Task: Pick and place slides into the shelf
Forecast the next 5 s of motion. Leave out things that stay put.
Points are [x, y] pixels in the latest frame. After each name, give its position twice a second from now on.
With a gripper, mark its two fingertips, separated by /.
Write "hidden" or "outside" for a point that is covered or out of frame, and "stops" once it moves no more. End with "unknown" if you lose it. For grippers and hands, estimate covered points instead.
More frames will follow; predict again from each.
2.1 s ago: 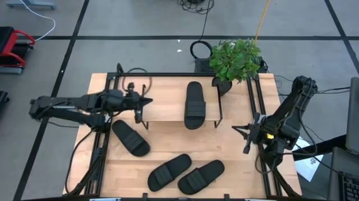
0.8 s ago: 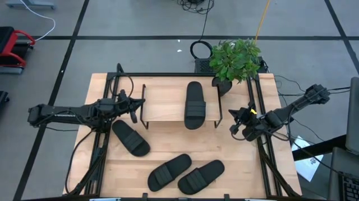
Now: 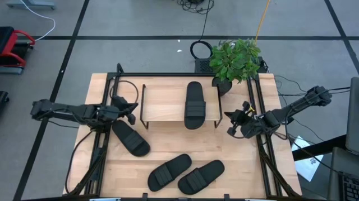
robot's left gripper: [139, 104]/[139, 104] [145, 111]/[145, 111] [147, 115]/[147, 115] [147, 117]/[147, 117] [145, 114]/[145, 114] [142, 112]/[142, 112] [142, 112]/[142, 112] [146, 117]/[146, 117] [148, 121]/[148, 121] [145, 120]/[145, 120] [138, 114]/[138, 114]
robot's right gripper: [224, 112]/[224, 112] [223, 113]/[223, 113] [218, 117]/[218, 117] [218, 117]/[218, 117] [219, 116]/[219, 116] [220, 114]/[220, 114] stops

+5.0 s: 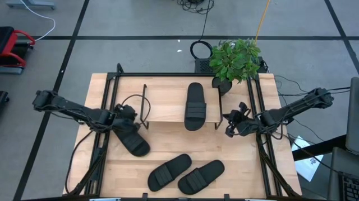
robot's left gripper: [138, 114]/[138, 114] [135, 109]/[135, 109] [133, 112]/[133, 112] [134, 113]/[134, 113] [136, 122]/[136, 122] [135, 130]/[135, 131] [126, 133]/[130, 140] [126, 131]/[131, 139] [129, 137]/[135, 145] [133, 142]/[135, 146] [134, 145]/[134, 145]
robot's right gripper: [222, 115]/[222, 115] [226, 117]/[226, 117] [225, 129]/[225, 129] [217, 146]/[217, 146] stops

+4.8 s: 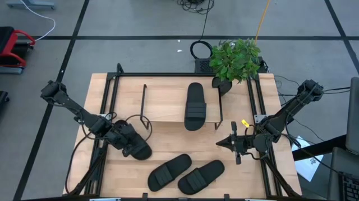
black slide sandal: [133, 140] [123, 128] [130, 112] [147, 98] [161, 89] [165, 93] [165, 99] stops
robot's left gripper: [135, 145]/[135, 145] [128, 139]/[128, 139] [134, 126]/[134, 126] [153, 112]/[153, 112] [157, 98]/[157, 98] [165, 102]/[165, 102] [163, 106]/[163, 106] [163, 105]/[163, 105] [166, 99]/[164, 103] [166, 96]/[164, 104] [164, 98]/[159, 108]

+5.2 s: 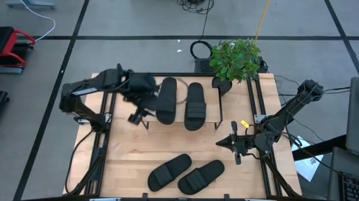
robot's left gripper: [158, 110]/[155, 115] [162, 141]/[162, 141] [157, 161]/[157, 161] [161, 162]/[161, 162] [140, 132]/[140, 132] [142, 130]/[142, 130] [143, 128]/[143, 128] [143, 127]/[143, 128] [143, 124]/[143, 125] stops
robot's right gripper: [216, 144]/[216, 144] [216, 144]/[216, 144] [213, 149]/[213, 149] [211, 151]/[211, 151] [211, 145]/[211, 145] [211, 144]/[211, 144] [225, 145]/[225, 145] [230, 143]/[230, 143] [223, 142]/[223, 142] [213, 161]/[213, 159] [212, 169]/[211, 161]

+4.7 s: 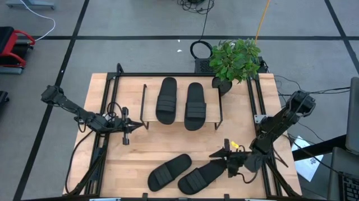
robot's right gripper: [210, 161]/[209, 157] [210, 174]/[209, 166] [209, 184]/[207, 175] [205, 180]/[205, 172] [200, 175]/[202, 169] [197, 177]/[199, 172] [198, 179]/[199, 173] [199, 180]/[198, 172] [203, 182]/[203, 181] [200, 186]/[201, 178] [199, 182]/[200, 173]

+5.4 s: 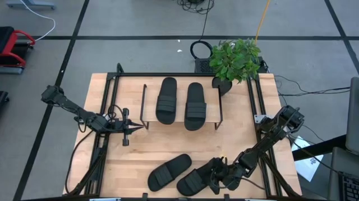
black slide sandal: [199, 178] [199, 178] [199, 178] [201, 163] [201, 156] stops
robot's left gripper: [144, 126]/[144, 127] [144, 126]/[144, 127] [144, 126]/[144, 127] [144, 127]/[144, 127] [144, 129]/[144, 130] [148, 148]/[148, 149] [170, 152]/[169, 157] [183, 159]/[182, 161] [186, 165]/[184, 167] [193, 156]/[190, 159] [193, 156]/[193, 156]
robot's right gripper: [201, 182]/[203, 174] [198, 180]/[201, 173] [195, 183]/[197, 177] [197, 172]/[197, 171] [201, 166]/[201, 166] [198, 161]/[198, 161] stops

